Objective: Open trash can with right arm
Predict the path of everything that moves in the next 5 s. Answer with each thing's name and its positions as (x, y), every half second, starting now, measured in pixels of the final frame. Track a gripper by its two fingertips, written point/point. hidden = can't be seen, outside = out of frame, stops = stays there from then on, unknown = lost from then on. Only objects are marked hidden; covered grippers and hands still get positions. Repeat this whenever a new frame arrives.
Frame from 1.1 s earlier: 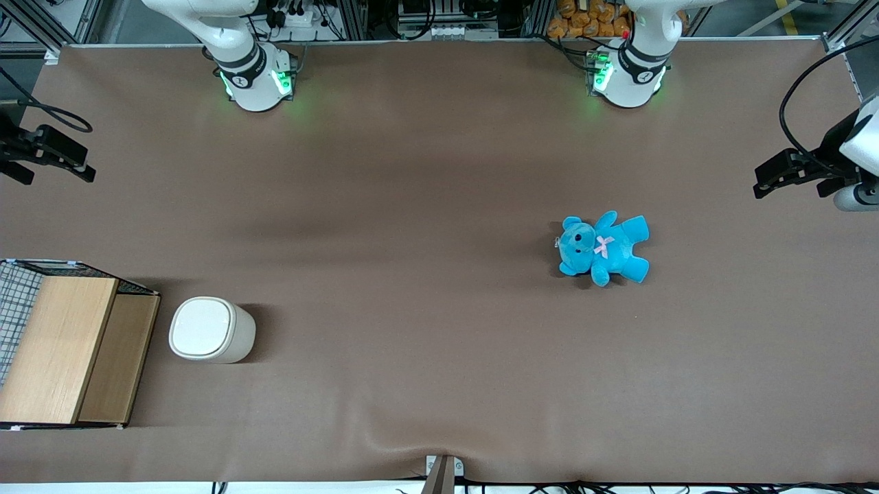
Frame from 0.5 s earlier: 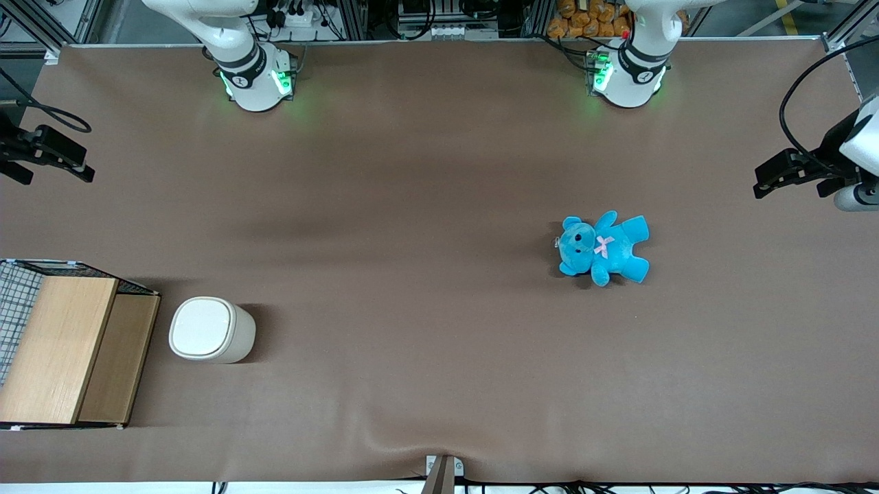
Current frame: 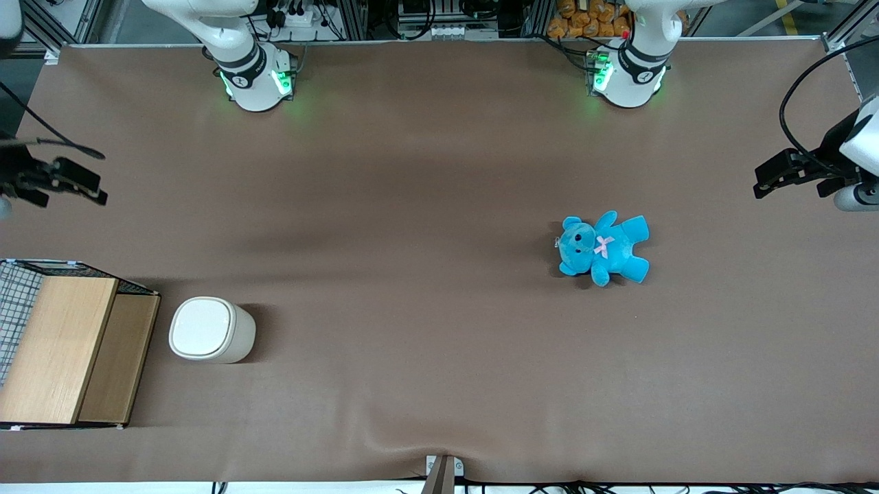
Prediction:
gripper: (51, 203)/(105, 201) (81, 249)/(131, 246) (115, 301)/(147, 299) (148, 324)/(154, 324) (168, 324)/(168, 324) (180, 324)/(180, 324) (182, 331)/(182, 331) (187, 323)/(188, 323) (186, 318)/(186, 318) (179, 320)/(192, 318) (134, 316)/(180, 310)

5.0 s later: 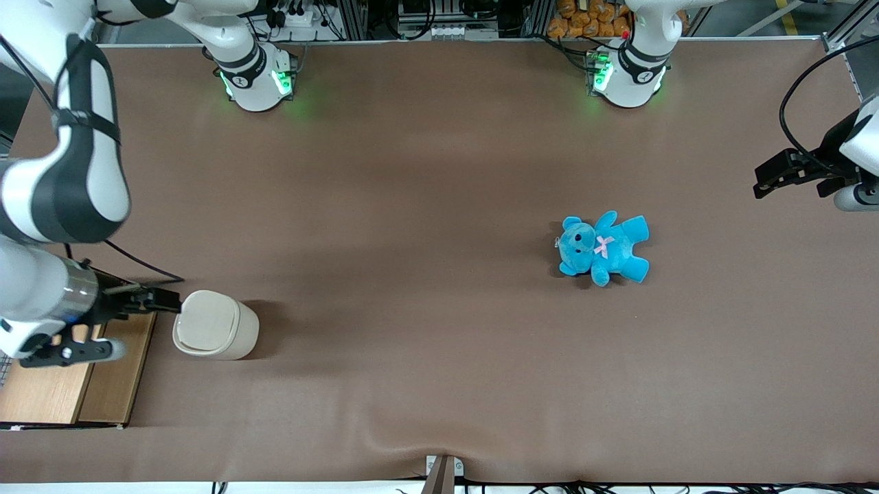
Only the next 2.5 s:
gripper: (130, 314)/(178, 308) (69, 279)/(121, 274) (34, 227)/(89, 223) (40, 196)/(96, 192) stops

